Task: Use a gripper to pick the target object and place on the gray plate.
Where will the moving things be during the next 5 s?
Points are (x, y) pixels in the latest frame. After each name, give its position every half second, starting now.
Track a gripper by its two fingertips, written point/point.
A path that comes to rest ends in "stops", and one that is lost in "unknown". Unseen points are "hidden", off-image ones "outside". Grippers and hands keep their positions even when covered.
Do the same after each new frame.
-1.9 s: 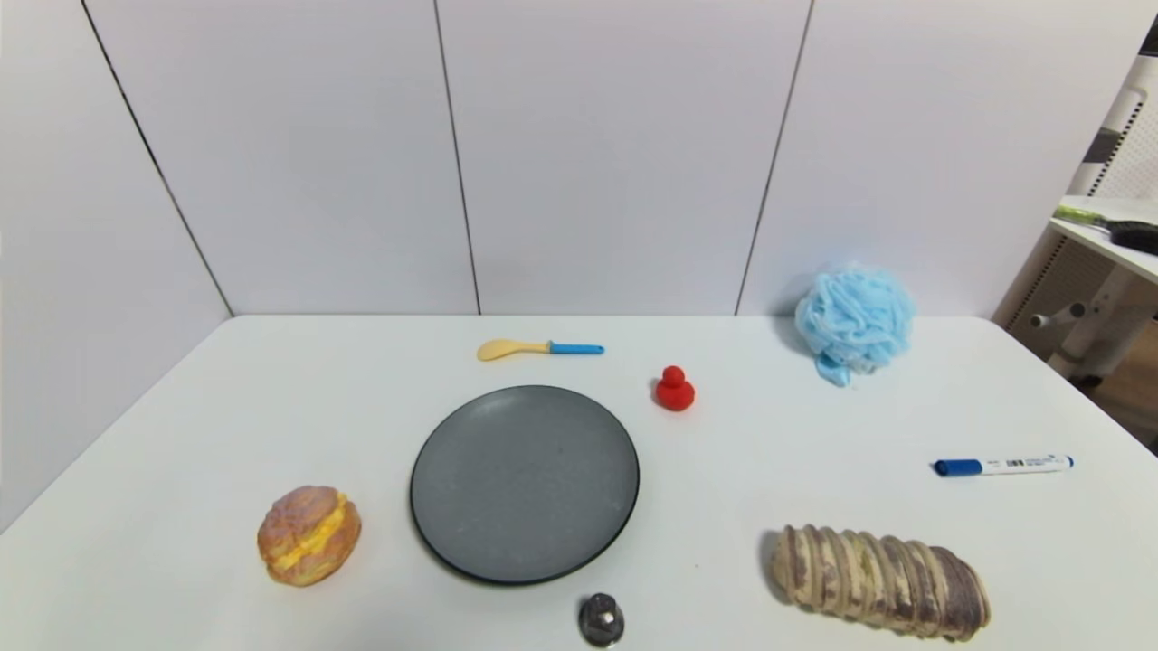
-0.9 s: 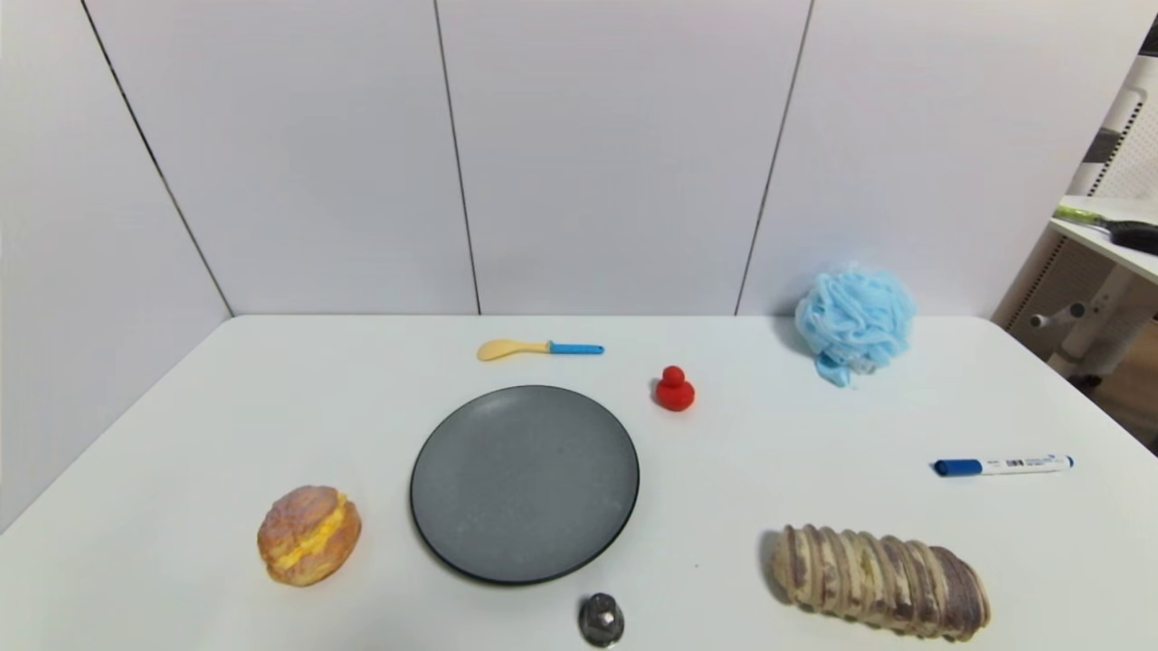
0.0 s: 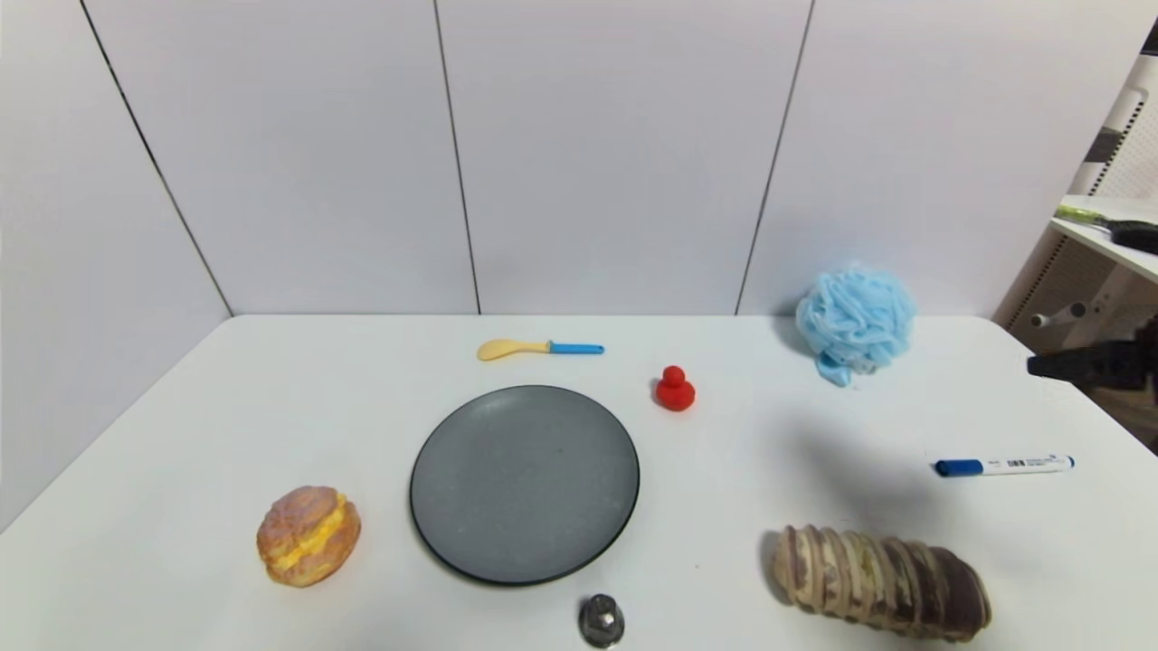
light blue bath pouf: (854, 322) (854, 322) (854, 322) (854, 322) (852, 321) (850, 320) (845, 318) (844, 310) (832, 318) (756, 256) (622, 299)
robot's right gripper: (1046, 357)/outside (906, 319)/(1008, 310) (853, 295)/(940, 287) (834, 293)/(915, 283) (827, 311)/(903, 301) (816, 321)/(889, 313) (826, 325)/(871, 319) (850, 319)/(862, 317) (845, 332)/(857, 329) (781, 277)/(793, 272) (642, 296)/(654, 289)

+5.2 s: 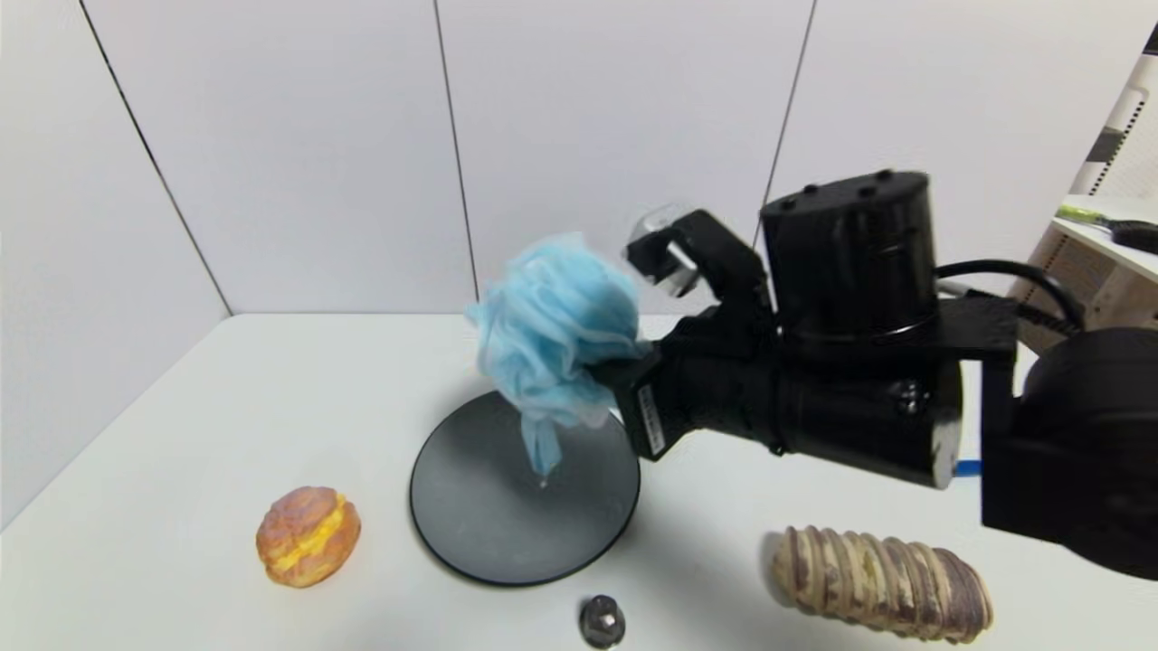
light blue bath pouf: (557, 338) (526, 403) (506, 446) (514, 447) (506, 456) (496, 463) stops
robot's right gripper: (585, 355)/(596, 346) (527, 436)/(536, 427) (527, 462)/(544, 445) (527, 464)/(578, 417) (660, 470)/(729, 400) (928, 481)/(1018, 416) (1105, 528)/outside outside outside outside outside

